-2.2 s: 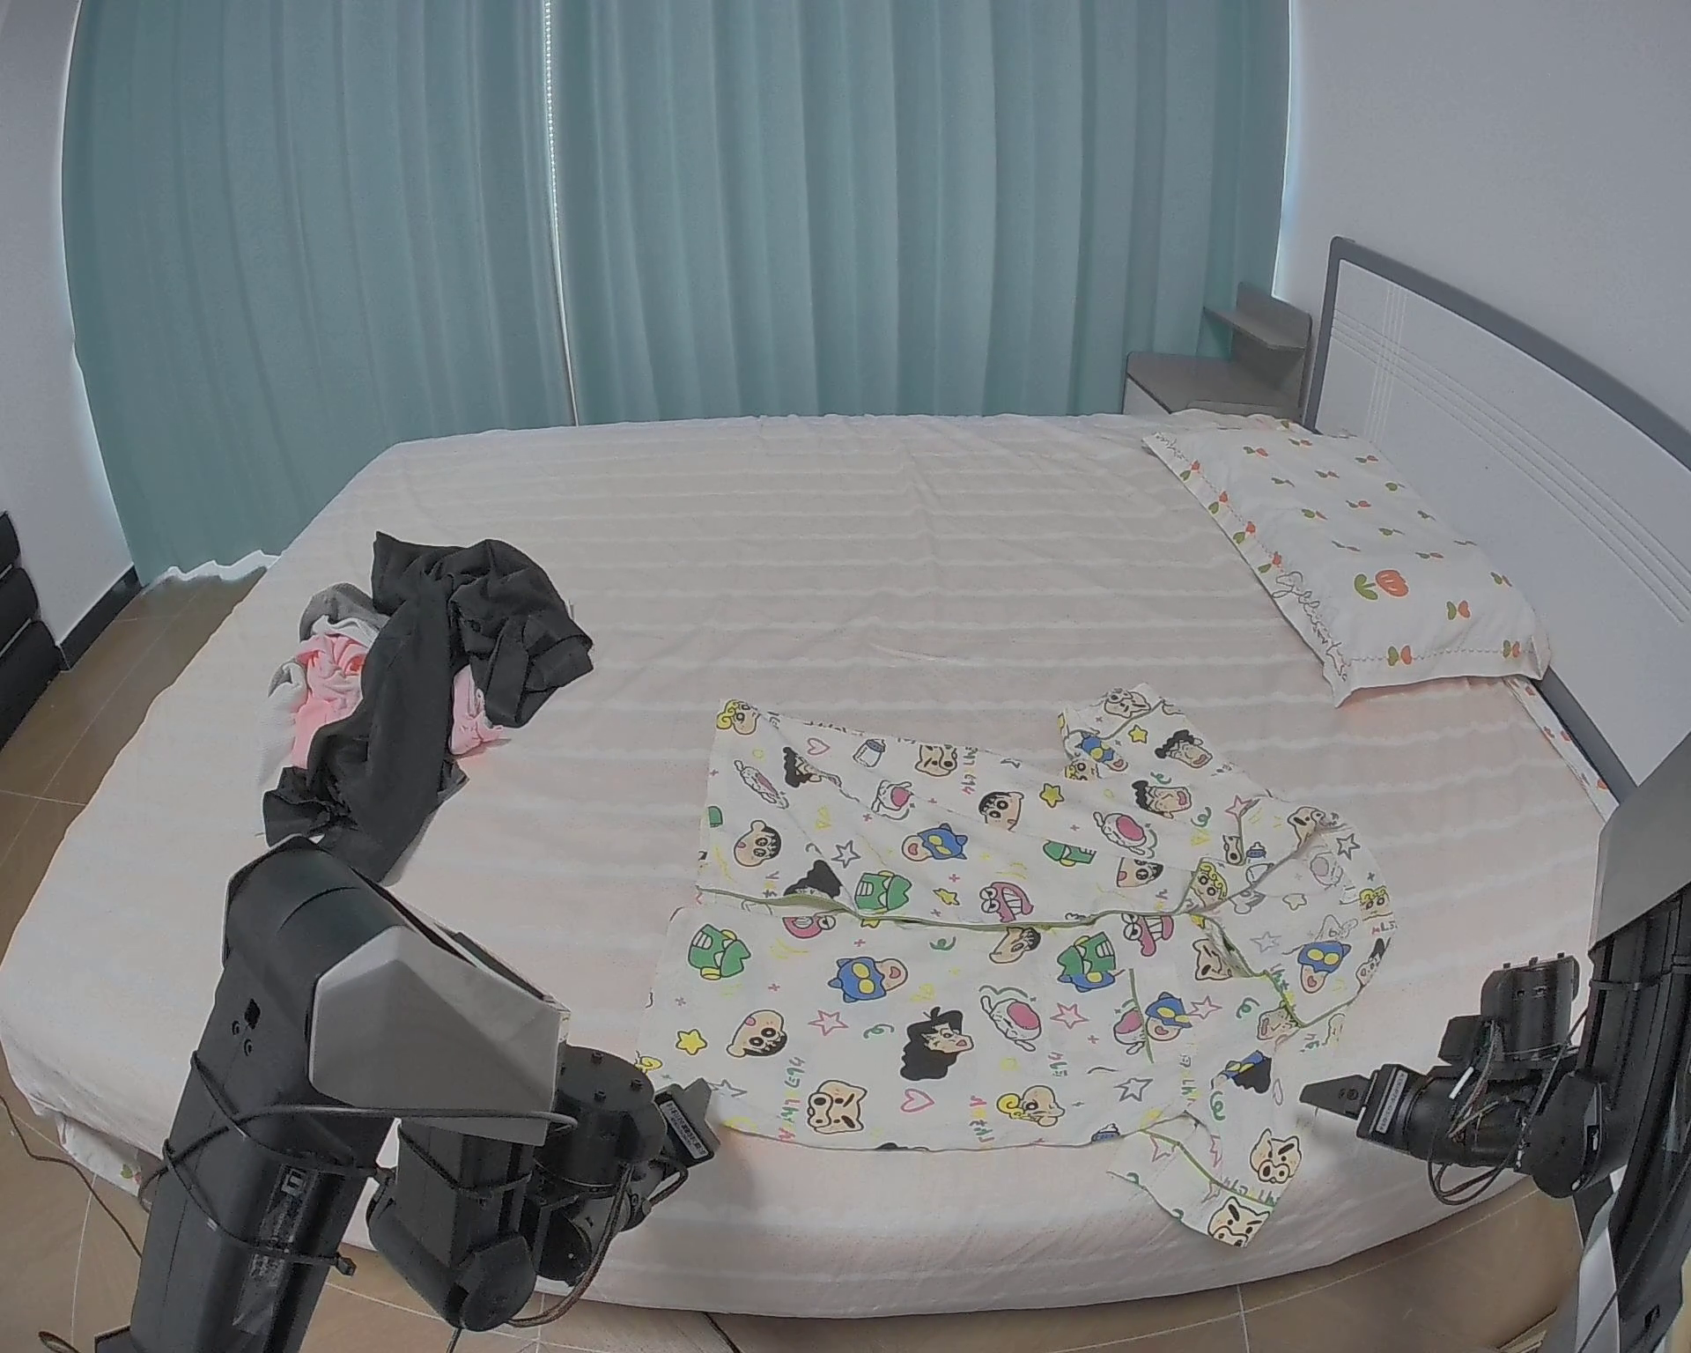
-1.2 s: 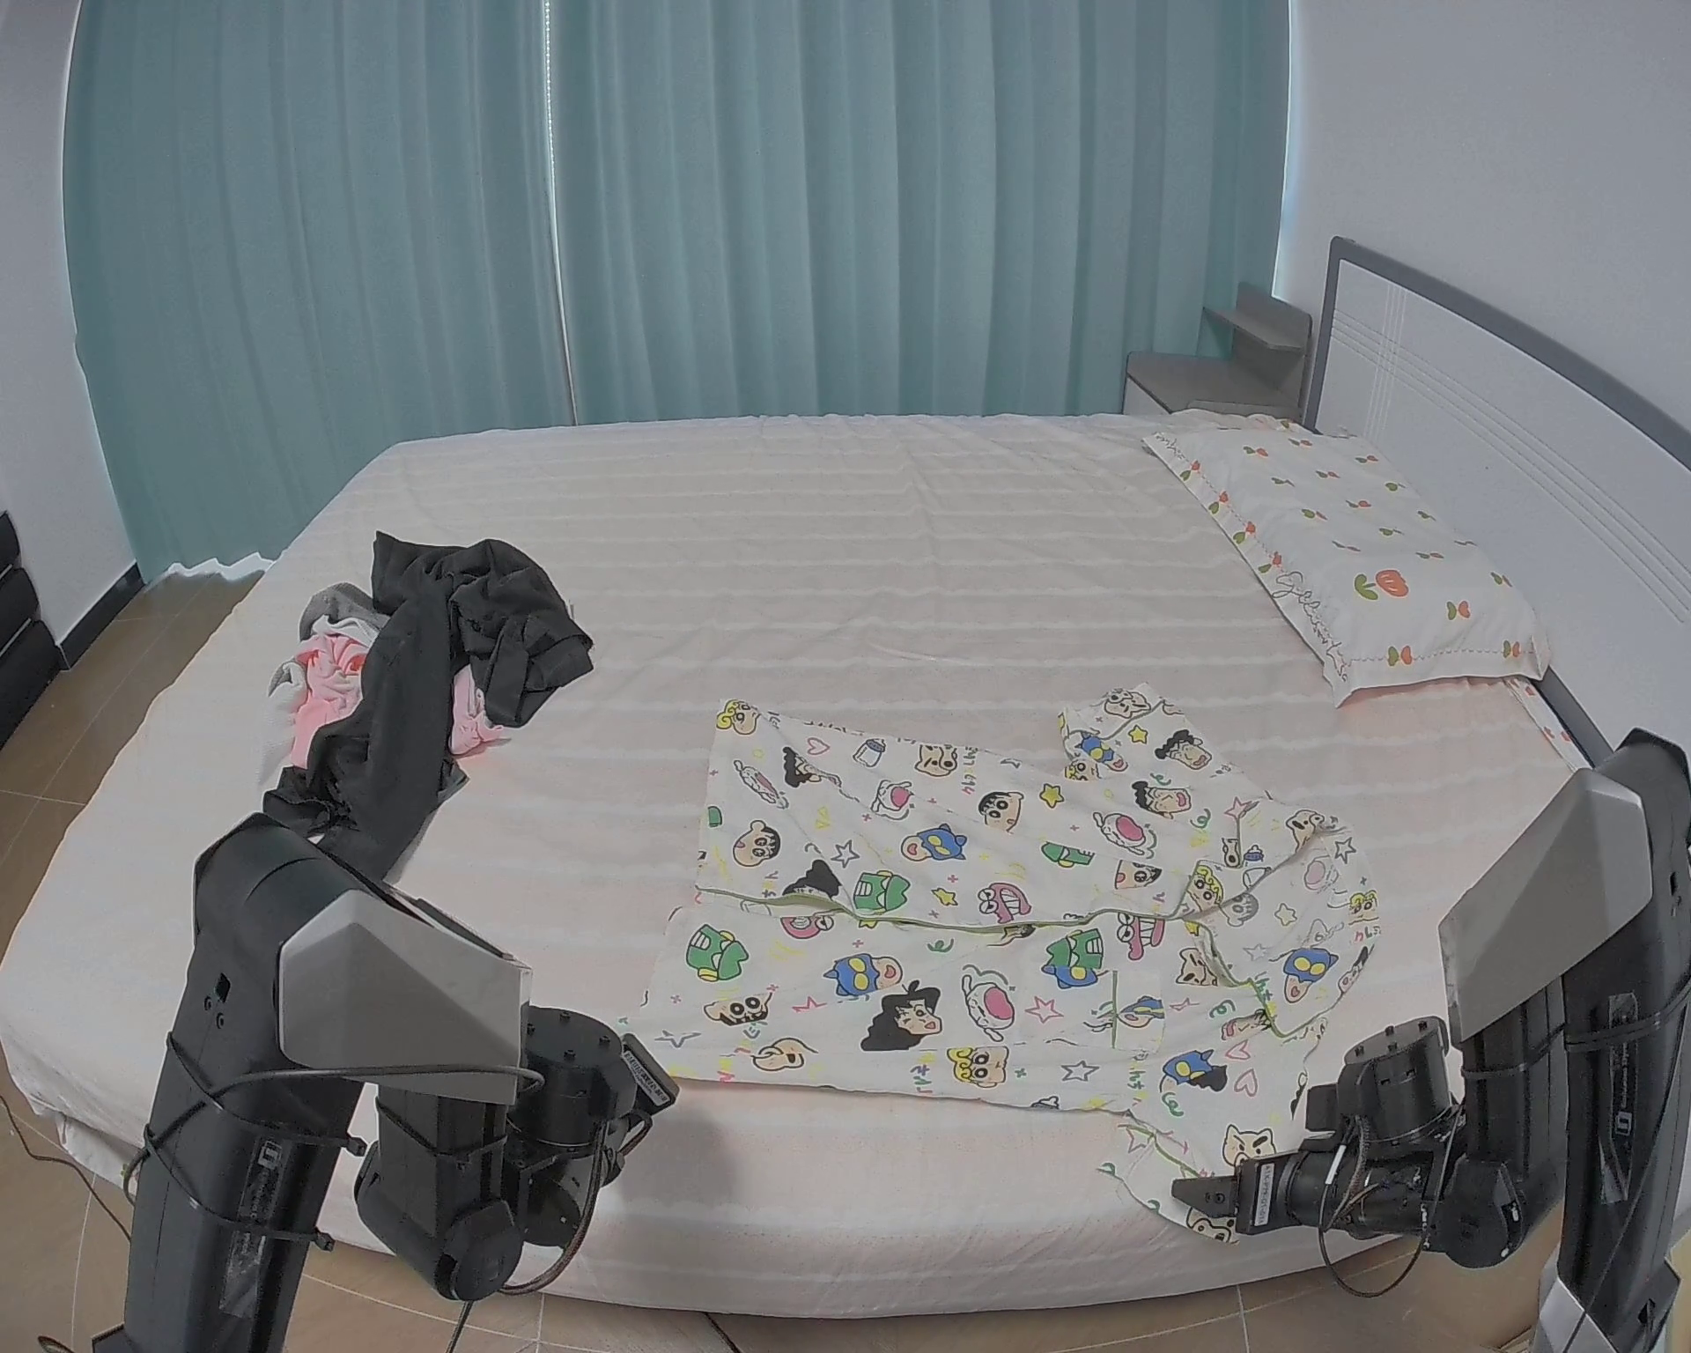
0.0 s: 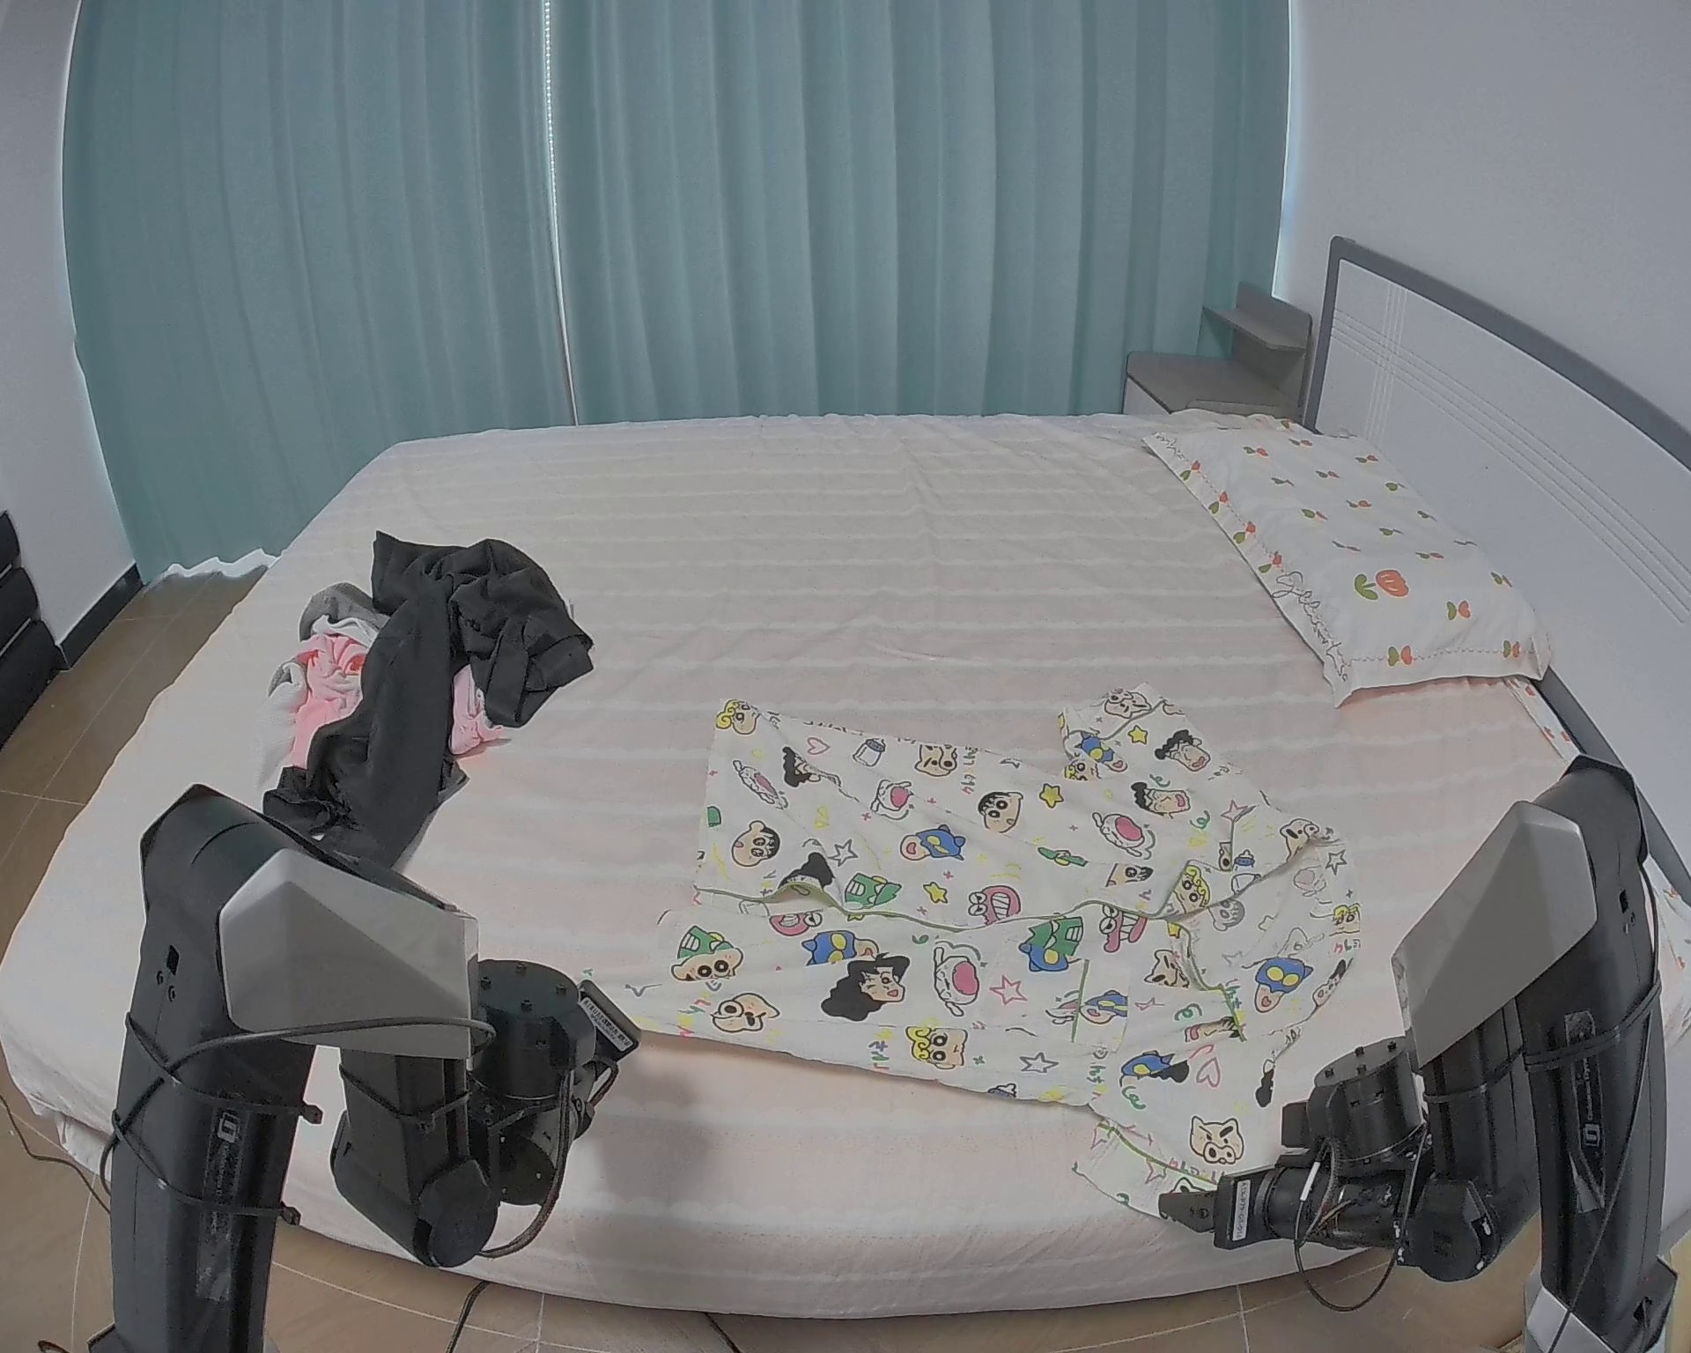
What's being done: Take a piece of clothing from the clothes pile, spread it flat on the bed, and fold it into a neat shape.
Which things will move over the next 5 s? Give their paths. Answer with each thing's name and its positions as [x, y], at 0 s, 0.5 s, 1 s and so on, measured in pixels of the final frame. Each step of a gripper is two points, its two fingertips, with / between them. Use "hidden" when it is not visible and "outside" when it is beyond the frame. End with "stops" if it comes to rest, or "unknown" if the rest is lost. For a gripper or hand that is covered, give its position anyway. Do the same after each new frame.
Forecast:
white cartoon-print pajama shirt: [1009, 917] [1009, 922] [1007, 935] [999, 957] [996, 983] [993, 1009] [993, 996] [1003, 960] [1009, 932] [1009, 921] [1006, 914]
robot's left gripper: [574, 998]/[578, 995] [580, 1007]/[585, 1004] [602, 1041]/[606, 1038] [625, 1140]/[631, 1139] [631, 1193]/[637, 1193] [626, 1236]/[632, 1236] [642, 1150]/[648, 1150] [653, 1049]/[659, 1048] [673, 939]/[678, 937] [700, 919]/[706, 917] [685, 900]/[690, 898]
robot's right gripper: [1172, 1195]/[1256, 1178] [1235, 1182]/[1240, 1181] [1278, 1201]/[1283, 1200] [1318, 1212]/[1323, 1211] [1335, 1246]/[1339, 1244] [1346, 1272]/[1351, 1269] [1367, 1194]/[1371, 1191] [1383, 1043]/[1387, 1042] [1363, 965]/[1367, 965] [1337, 917]/[1341, 918] [1324, 887]/[1328, 888]

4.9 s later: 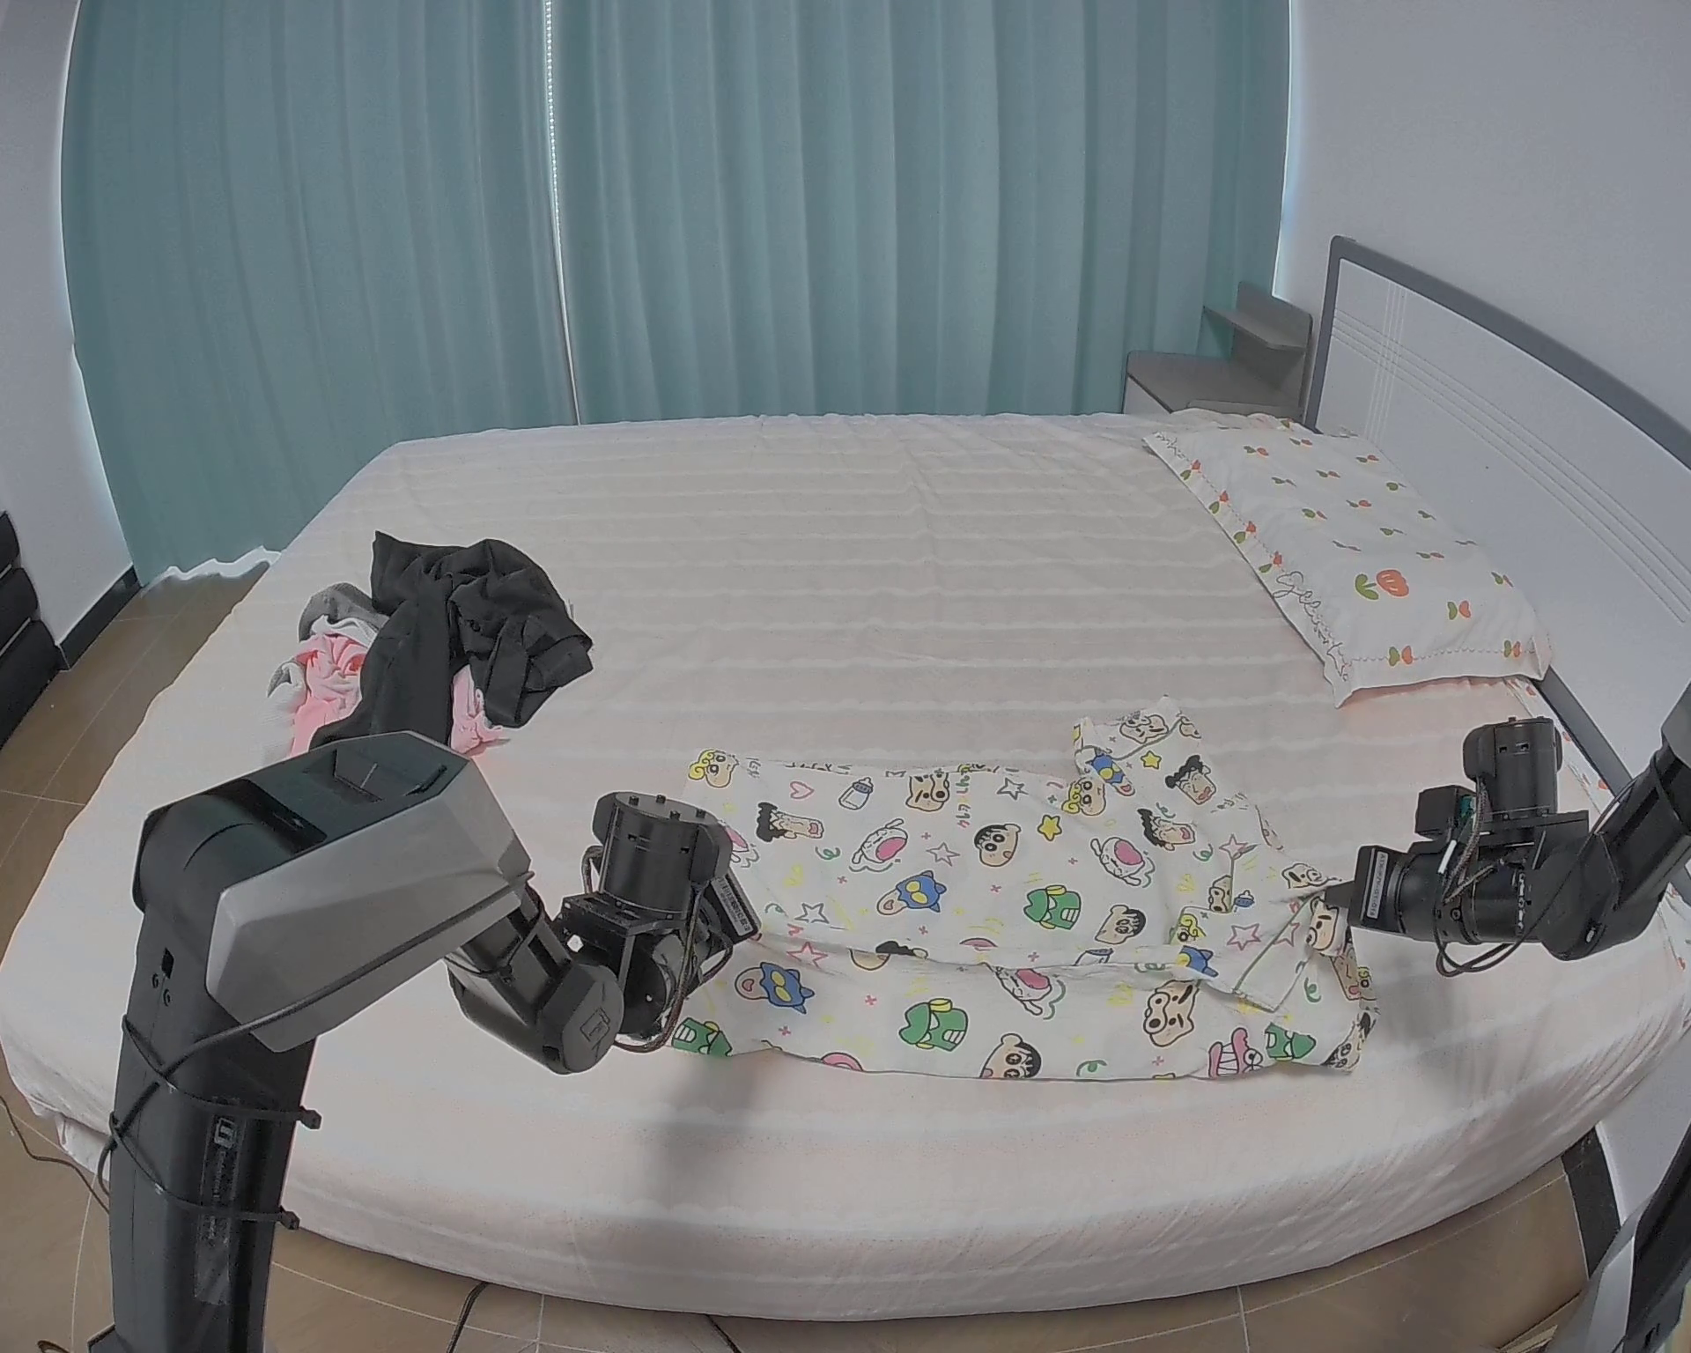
robot's left gripper: [692, 904]/[697, 902] [680, 904]/[685, 902] [628, 923]/[723, 870] [581, 954]/[670, 879] [594, 979]/[674, 888] [606, 1002]/[687, 913] stops
robot's right gripper: [1327, 892]/[1331, 893] [1314, 881]/[1318, 883] [1278, 845]/[1349, 896] [1267, 835]/[1317, 923] [1243, 901]/[1302, 977] [1227, 903]/[1290, 970] [1260, 944]/[1267, 950] [1284, 951]/[1287, 953] [1325, 941]/[1328, 944] [1256, 938]/[1282, 963] [1216, 919]/[1281, 986]

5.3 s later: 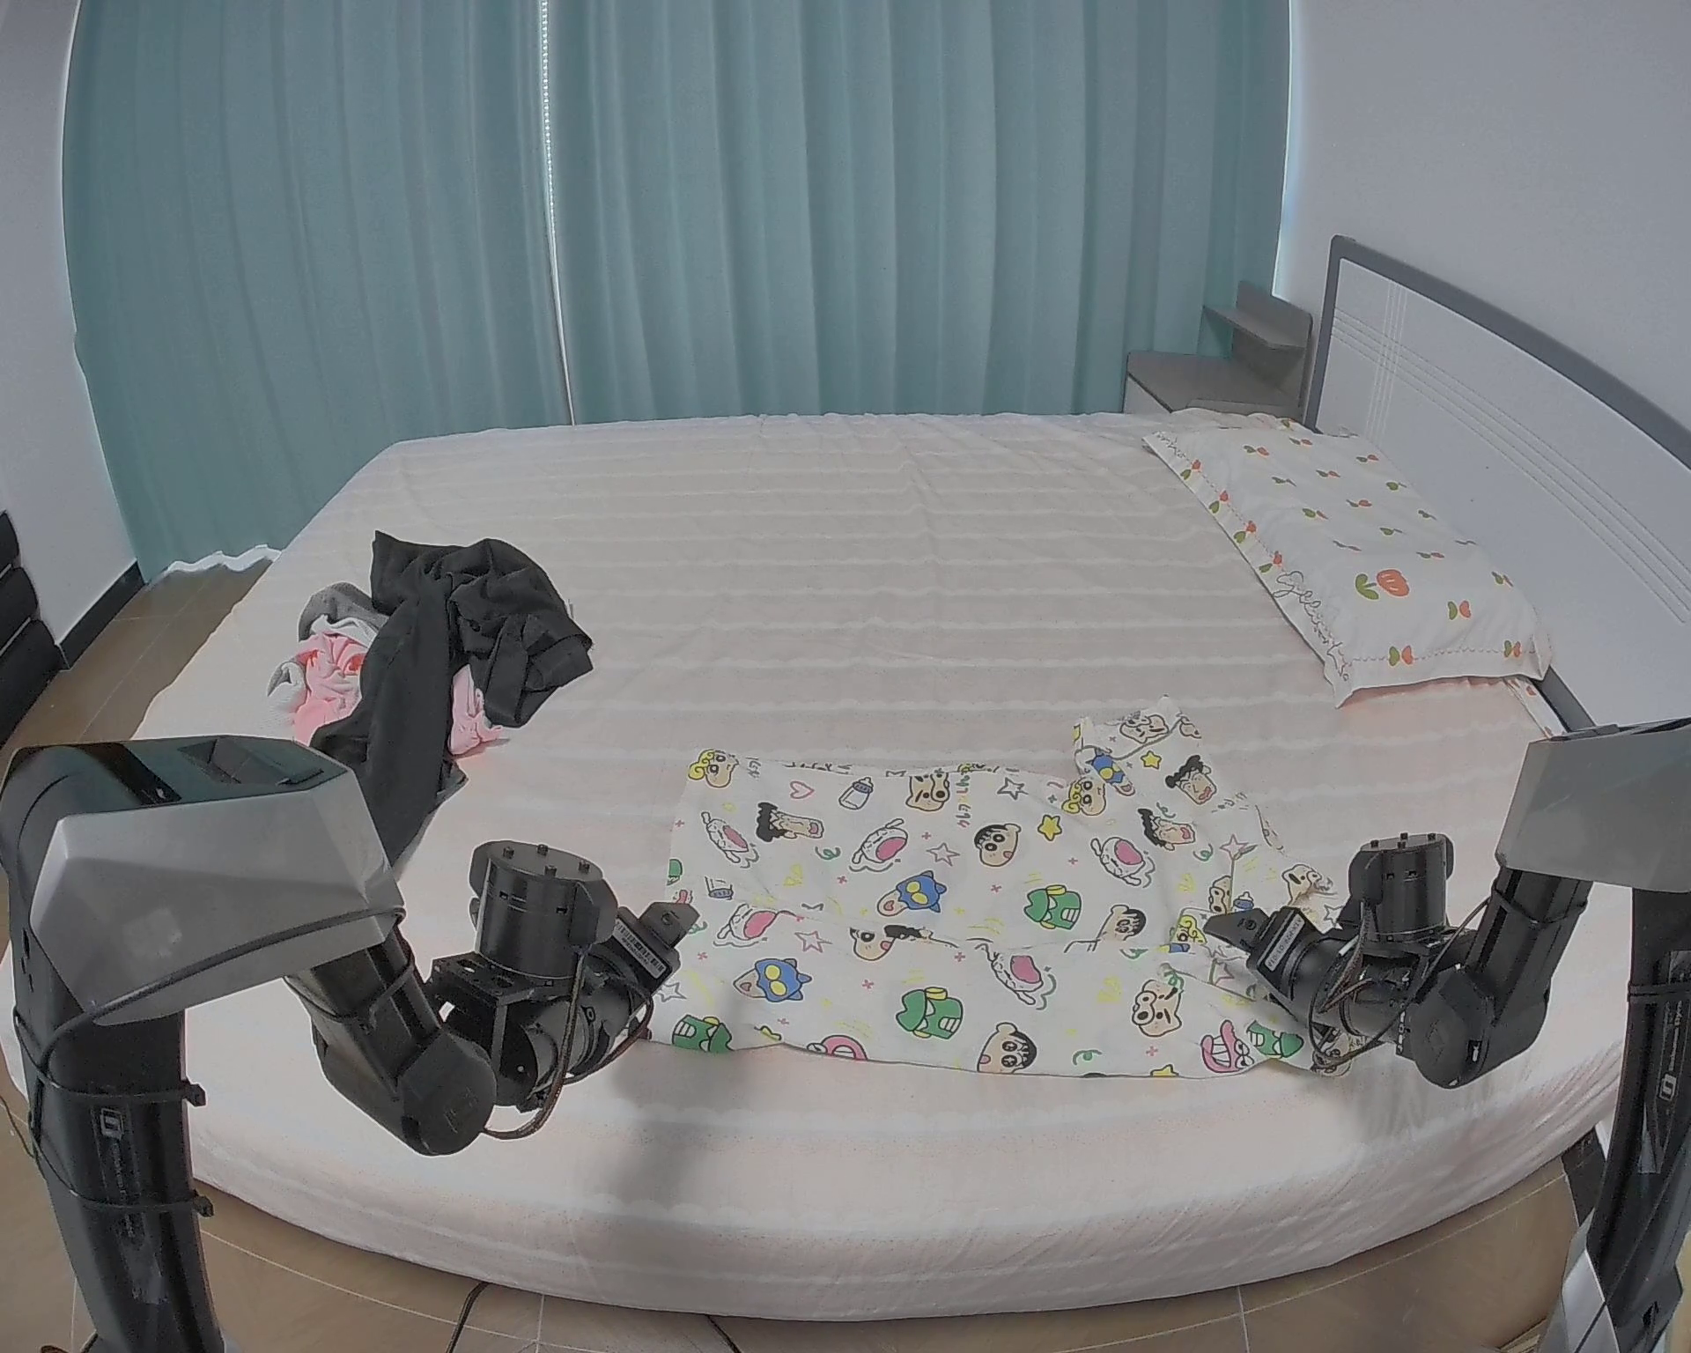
robot's right gripper: [1214, 928]/[1273, 988] [1246, 954]/[1249, 957] [1236, 935]/[1240, 938] [1237, 958]/[1248, 965] [1208, 970]/[1304, 1024] [1291, 926]/[1363, 987] [1289, 939]/[1353, 993] [1325, 963]/[1328, 966] [1343, 958]/[1347, 960] [1347, 971]/[1351, 973] [1339, 1035]/[1343, 1037]

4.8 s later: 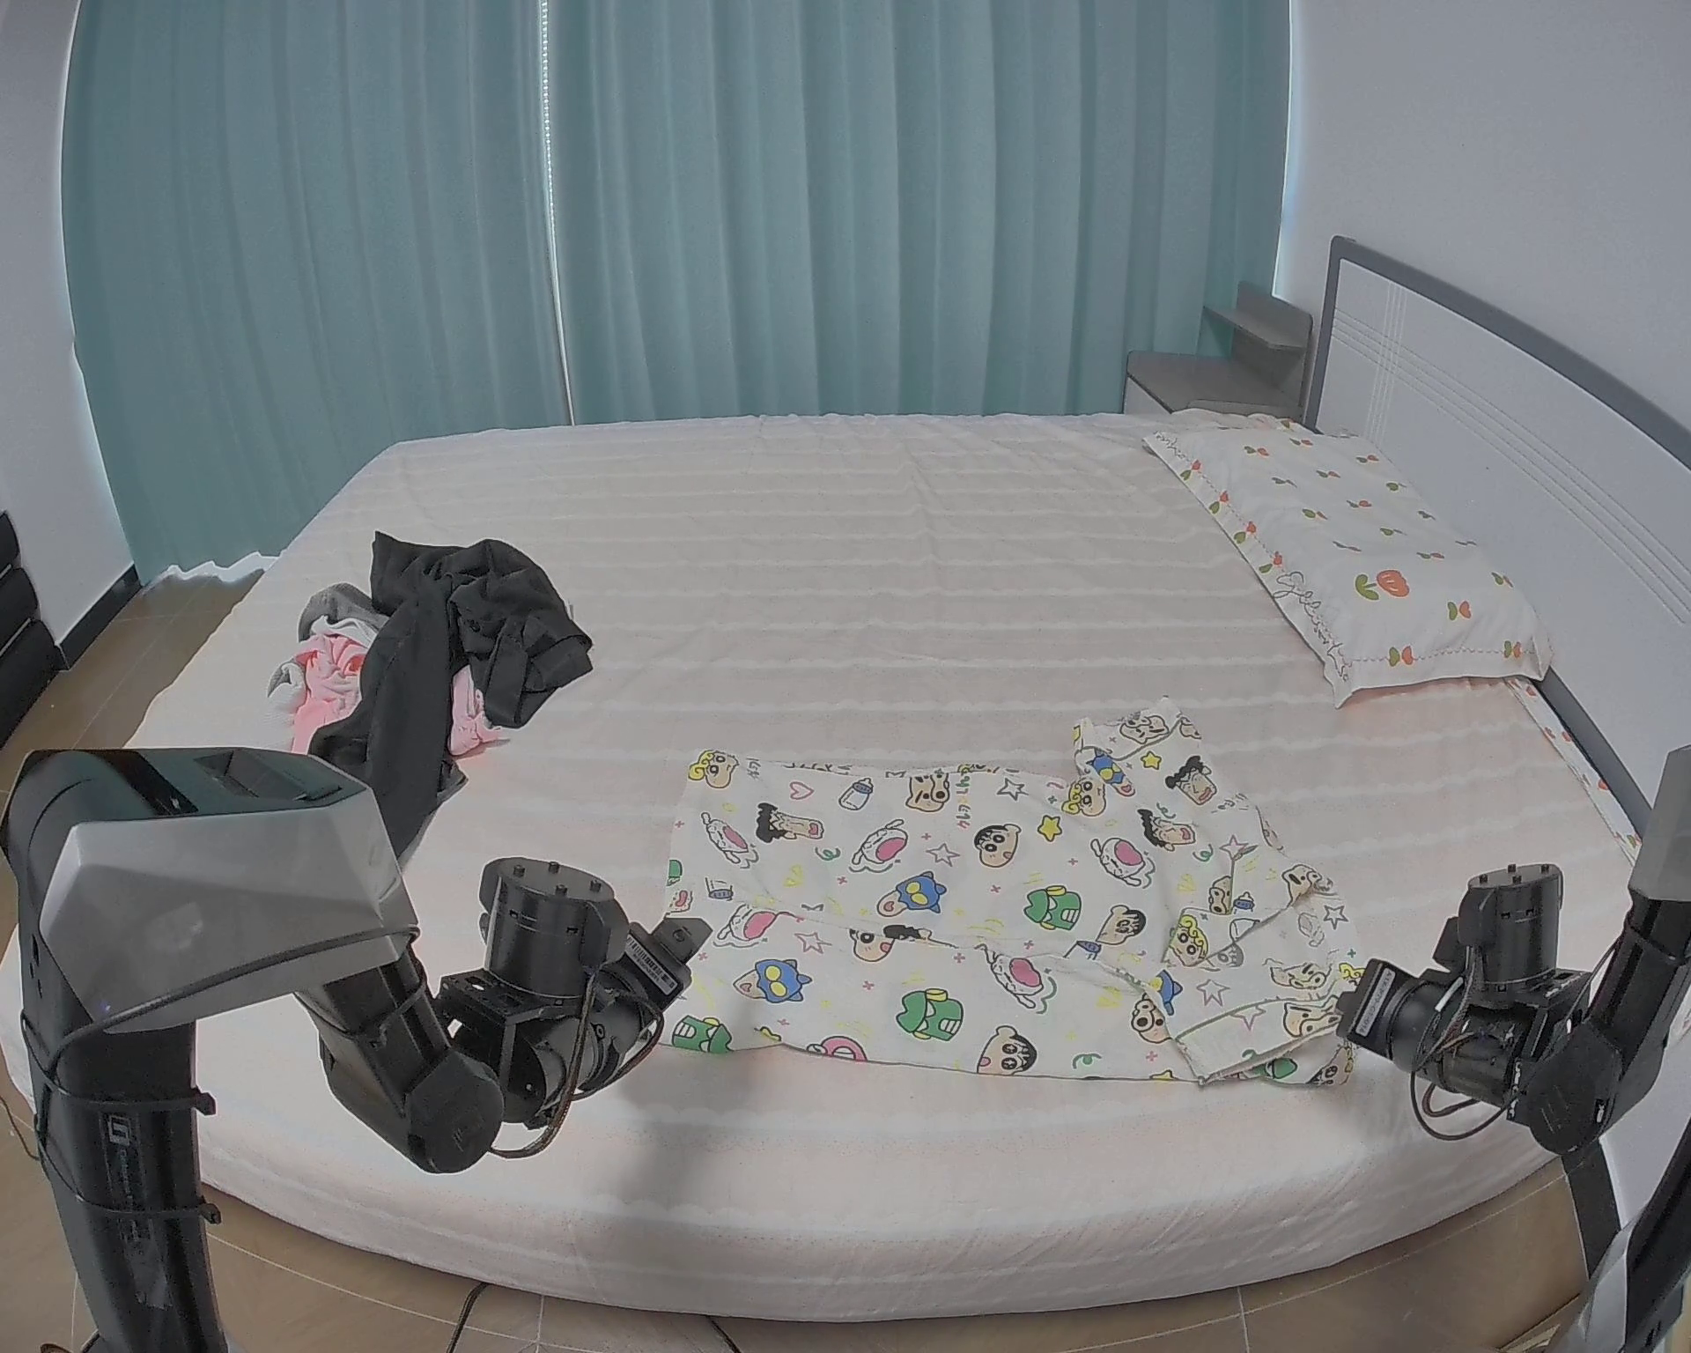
robot's left gripper: [617, 1018]/[699, 933] [617, 1019]/[699, 934] [617, 1019]/[698, 934] [623, 1022]/[706, 937] [624, 1023]/[707, 938] [624, 1023]/[707, 939] [623, 1024]/[706, 940] [632, 988]/[723, 905] [620, 970]/[733, 955] [618, 968]/[715, 968] [634, 1004]/[729, 1007]
robot's right gripper: [1342, 1009]/[1346, 1011] [1307, 1040]/[1365, 1064] [1301, 996]/[1375, 1026] [1287, 958]/[1341, 986] [1307, 979]/[1310, 980] [1329, 941]/[1331, 942] [1331, 923]/[1337, 926] [1319, 909]/[1371, 935] [1323, 936]/[1373, 968] [1305, 974]/[1355, 1003] [1304, 981]/[1354, 1010]

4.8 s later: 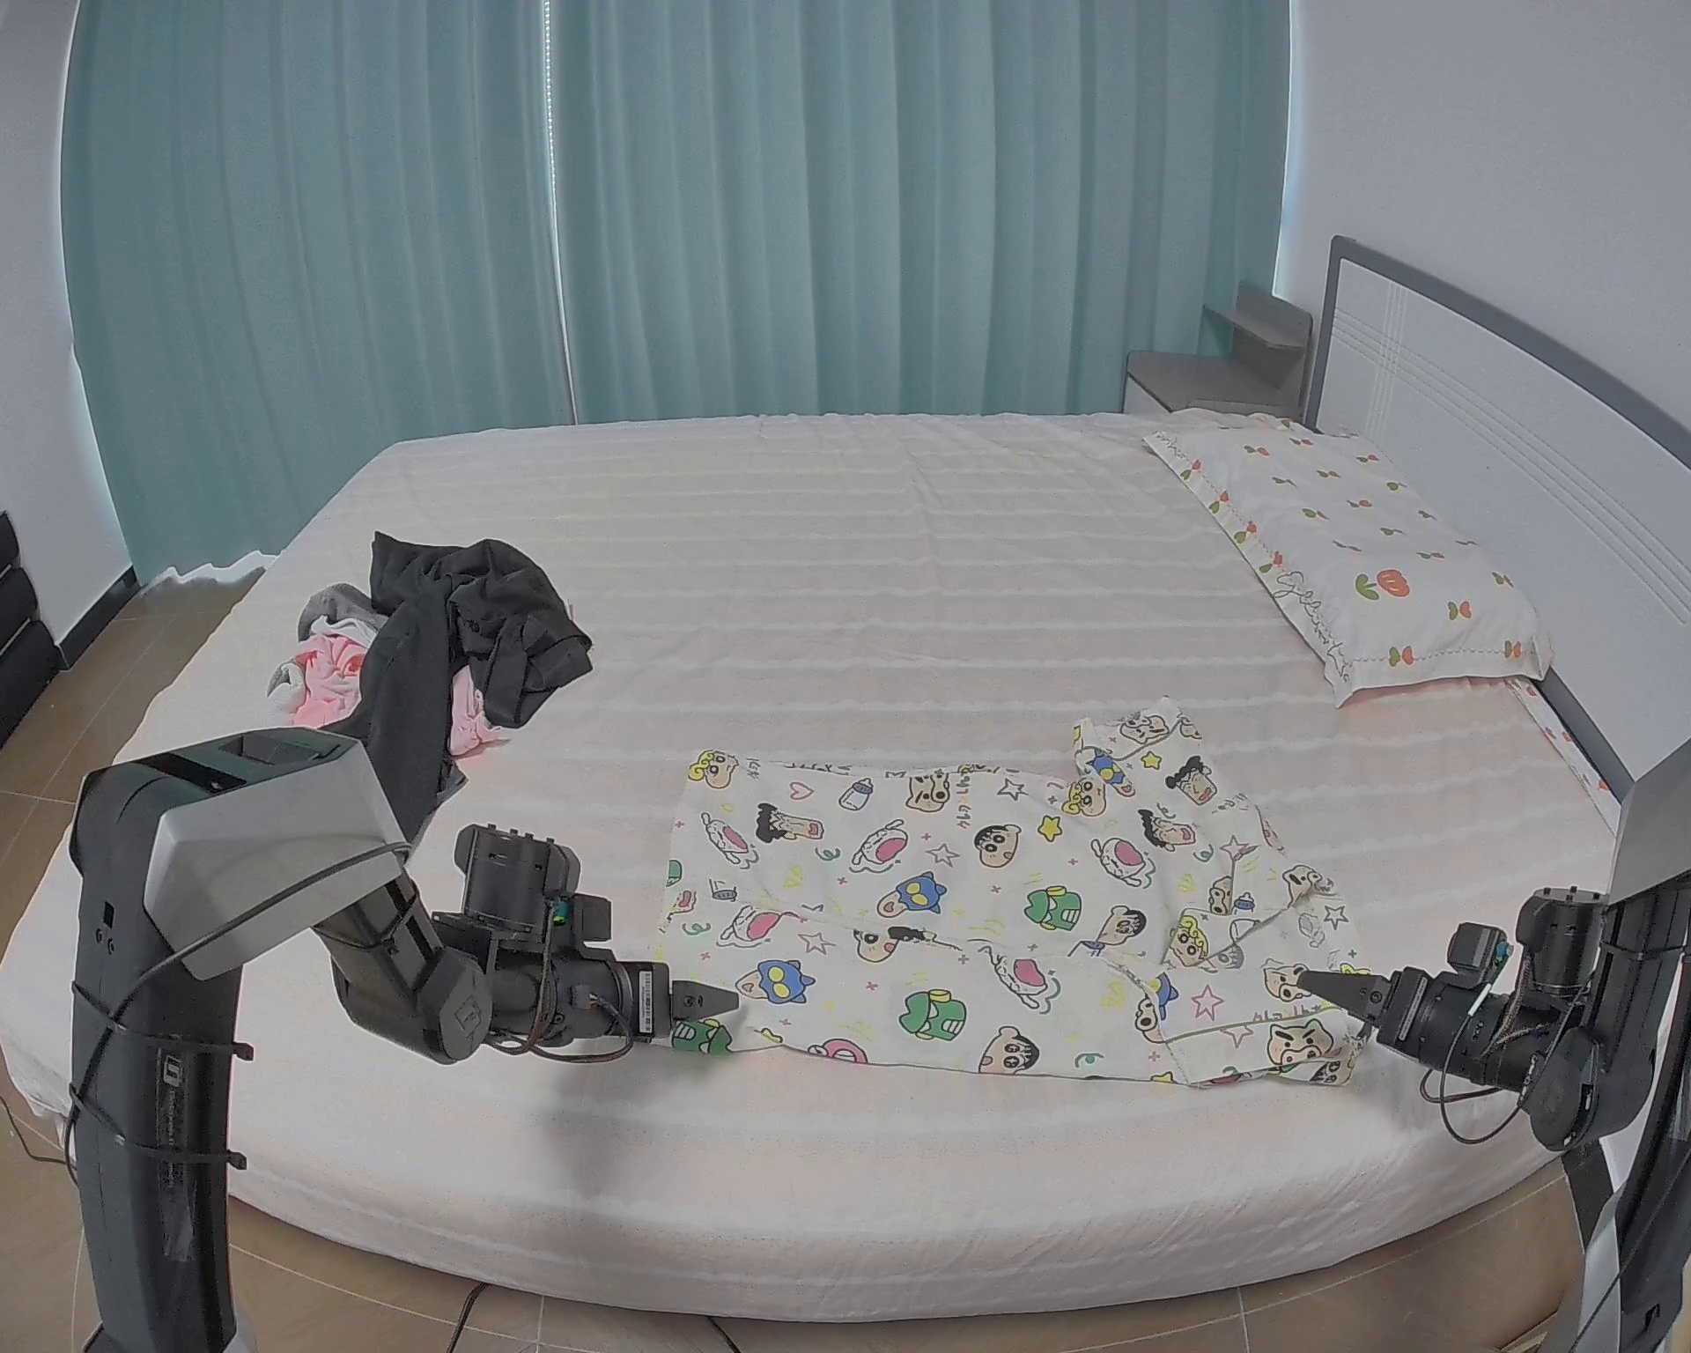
robot's left gripper: [633, 999]/[728, 1001] [639, 1009]/[718, 1011] [662, 1028]/[667, 1028] [646, 1032]/[665, 1033] [634, 981]/[727, 970] [641, 994]/[733, 983] [634, 1013]/[726, 1008] [635, 1007]/[713, 1002] [652, 1010]/[657, 1010] [635, 1028]/[640, 1028] [585, 1038]/[679, 1034]

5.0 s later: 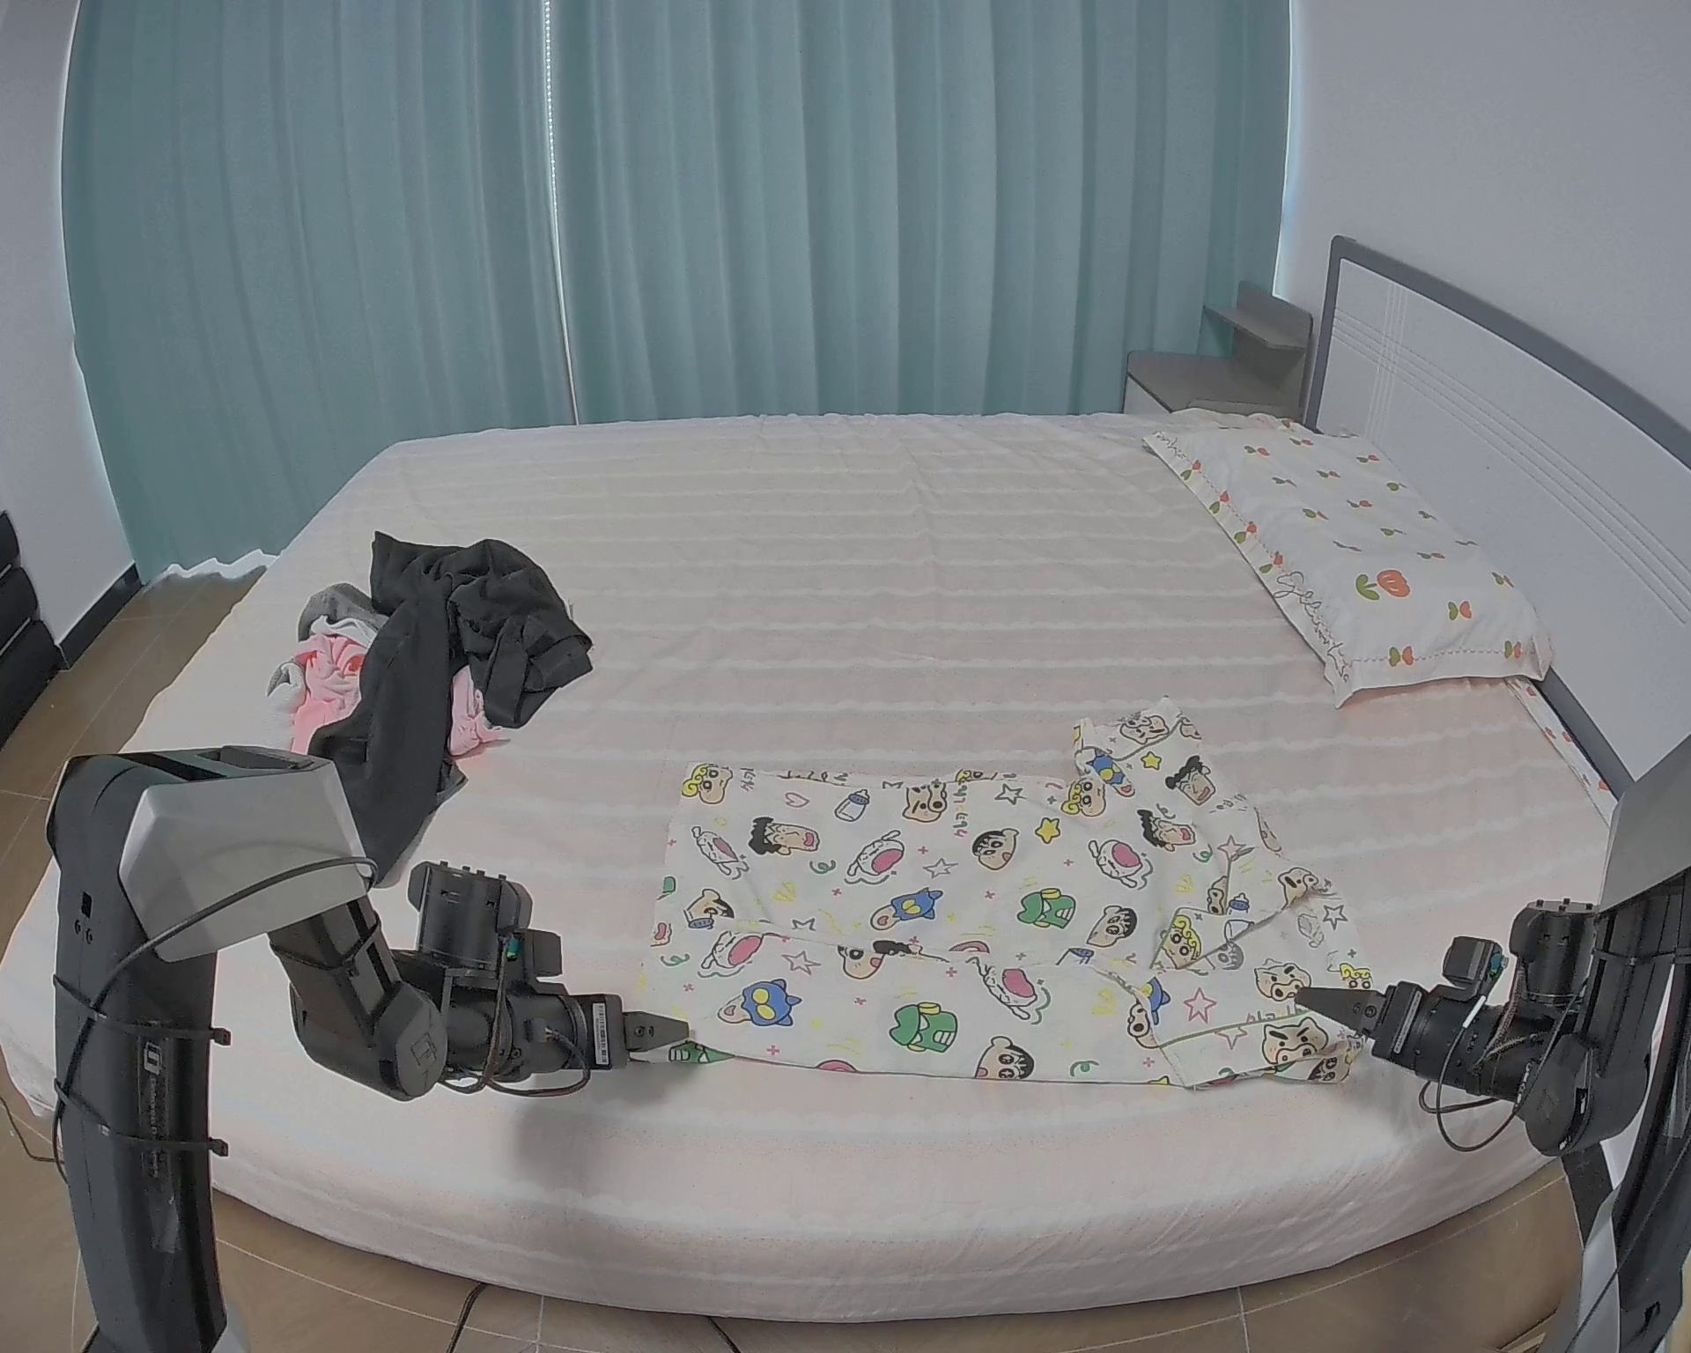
robot's left gripper: [585, 1038]/[679, 1034] [622, 1065]/[722, 1011] [656, 1074]/[761, 1014] [668, 1073]/[775, 1020] [695, 1025]/[714, 1014] [698, 1018]/[703, 1015] [691, 1012]/[696, 1009] [678, 1003]/[684, 1001] [678, 1008]/[683, 1005] [669, 1028]/[675, 1025] [659, 1062]/[664, 1060]
robot's right gripper: [1303, 993]/[1356, 1021] [1303, 968]/[1360, 997] [1298, 1018]/[1361, 1051] [1294, 1033]/[1358, 1066] [1302, 1057]/[1370, 1092] [1280, 1040]/[1345, 1101] [1260, 1028]/[1331, 1087] [1256, 1012]/[1329, 1071] [1284, 1026]/[1301, 1040] [1302, 1015]/[1307, 1019] [1318, 1030]/[1323, 1033]

